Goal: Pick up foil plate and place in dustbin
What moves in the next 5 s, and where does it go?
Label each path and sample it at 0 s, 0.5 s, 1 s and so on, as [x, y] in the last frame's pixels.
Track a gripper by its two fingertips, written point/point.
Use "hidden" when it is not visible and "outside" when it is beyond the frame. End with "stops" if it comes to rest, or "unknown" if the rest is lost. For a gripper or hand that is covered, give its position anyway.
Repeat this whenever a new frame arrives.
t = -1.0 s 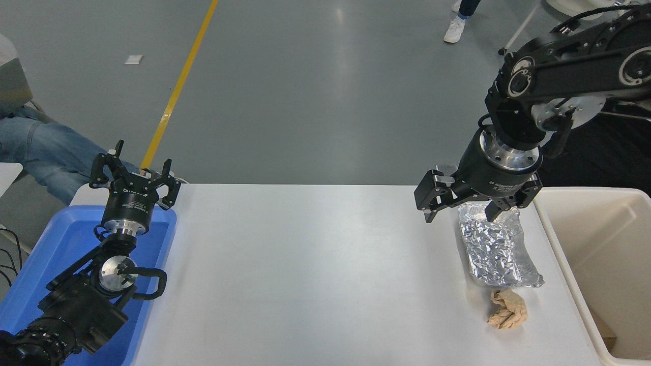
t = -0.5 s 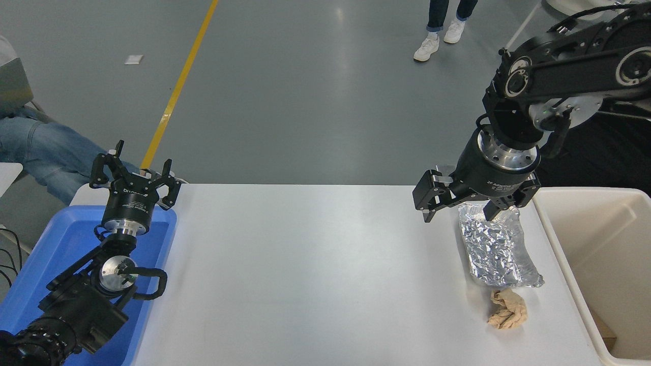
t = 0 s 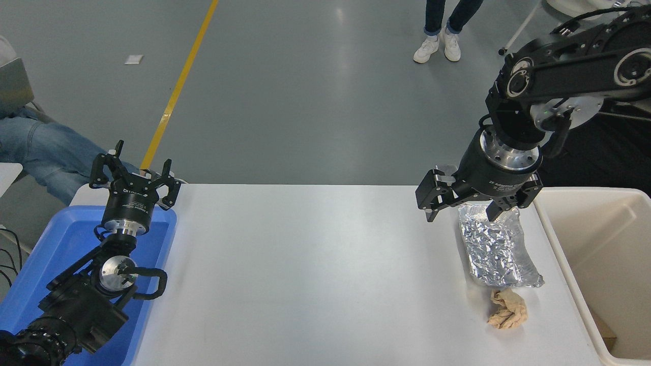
aluminium foil tray: [496, 245] [496, 245] [496, 245] [496, 245] [496, 245] [496, 245] [496, 245] [496, 245] [496, 245] [502, 230] [505, 210]
robot's right gripper: [433, 215]/[489, 217] [437, 212]/[492, 215] [464, 201]/[521, 206] [493, 188]/[545, 194] [506, 206]/[552, 208] [511, 234]/[556, 238] [518, 242]/[561, 248] [520, 250]/[560, 257] [530, 250]/[534, 251] [528, 243]/[528, 243] [543, 204]/[543, 204]

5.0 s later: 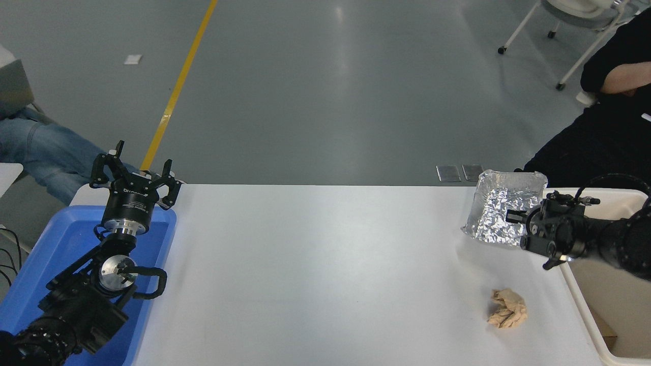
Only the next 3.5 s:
aluminium foil tray: [506, 209] [532, 136] [548, 78] [589, 107] [621, 157] [631, 236] [590, 305] [584, 299]
robot's right gripper: [543, 203]/[543, 203] [573, 132]/[573, 132] [590, 79]/[590, 79] [631, 104]/[631, 104] outside outside outside [559, 152]/[593, 182]

